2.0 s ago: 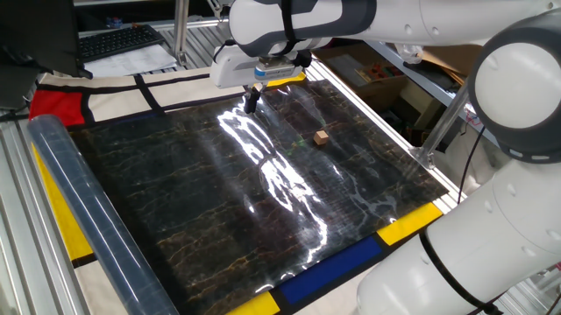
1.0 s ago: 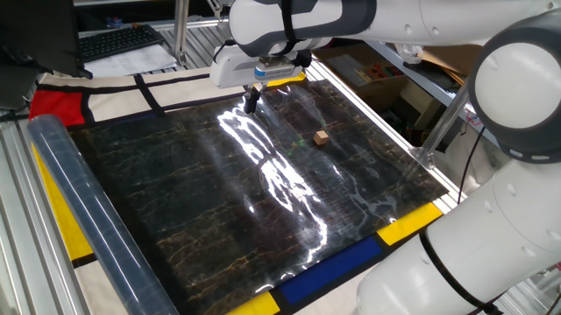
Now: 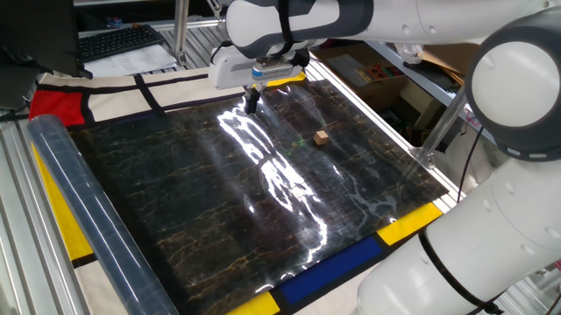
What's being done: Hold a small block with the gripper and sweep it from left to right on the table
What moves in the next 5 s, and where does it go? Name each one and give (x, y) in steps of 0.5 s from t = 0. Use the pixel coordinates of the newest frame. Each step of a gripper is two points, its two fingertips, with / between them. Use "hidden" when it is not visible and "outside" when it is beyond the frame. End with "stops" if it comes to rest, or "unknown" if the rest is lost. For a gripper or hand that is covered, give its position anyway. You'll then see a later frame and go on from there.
gripper: (250, 112)/(250, 112) (249, 110)/(249, 110) (248, 108)/(248, 108) (246, 105)/(246, 105) (245, 106)/(245, 106) (242, 102)/(242, 102) (238, 95)/(238, 95) (241, 89)/(241, 89) (250, 84)/(250, 84) (252, 76)/(252, 76) (259, 73)/(259, 73)

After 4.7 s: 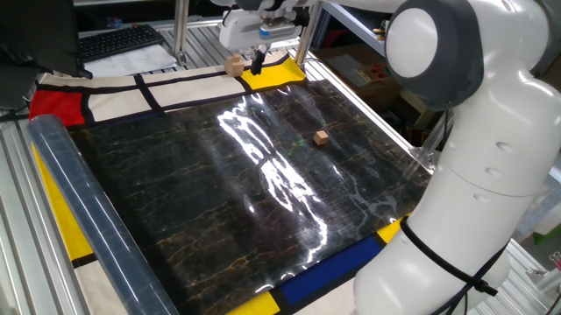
gripper: (255, 74)/(255, 74) (260, 76)/(260, 76) (263, 77)/(263, 77) (269, 75)/(269, 75) (270, 78)/(270, 78) (268, 85)/(268, 85) (268, 85)/(268, 85) (270, 85)/(270, 85) (270, 86)/(270, 86) (272, 90)/(272, 90) (288, 93)/(288, 93)

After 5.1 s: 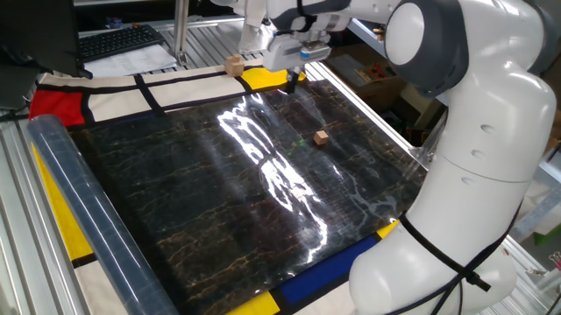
gripper: (290, 93)/(290, 93) (308, 97)/(308, 97) (322, 99)/(322, 99) (324, 108)/(324, 108) (330, 113)/(330, 113) (329, 120)/(329, 120) (328, 122)/(328, 122) (328, 123)/(328, 123) stops

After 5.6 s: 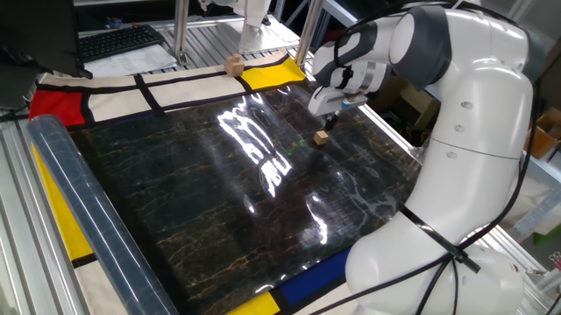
gripper: (328, 131)/(328, 131) (326, 130)/(326, 130) (325, 131)/(325, 131) (324, 129)/(324, 129) (323, 129)/(323, 129) (322, 129)/(322, 129) (322, 129)/(322, 129) (322, 129)/(322, 129) (330, 128)/(314, 132) (330, 131)/(310, 136) (329, 132)/(309, 137)

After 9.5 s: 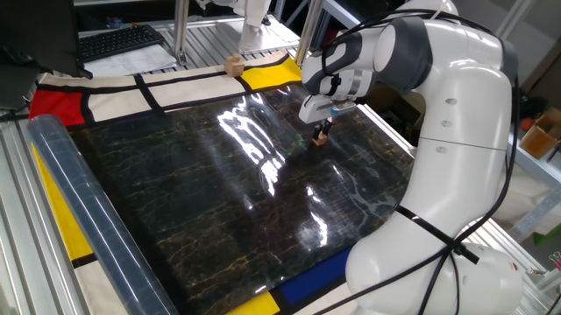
small wooden block: (320, 138) (320, 138) (319, 139) (317, 140) (315, 141) (318, 141) (317, 142) (313, 143) (307, 151) stops
gripper: (329, 135)/(309, 142) (322, 137)/(317, 139) (322, 138)/(317, 140) (320, 139)/(314, 141) (316, 140)/(311, 142) (320, 140)/(315, 142) (321, 139)/(315, 141) (316, 142)/(310, 144) (309, 149)/(303, 151) stops

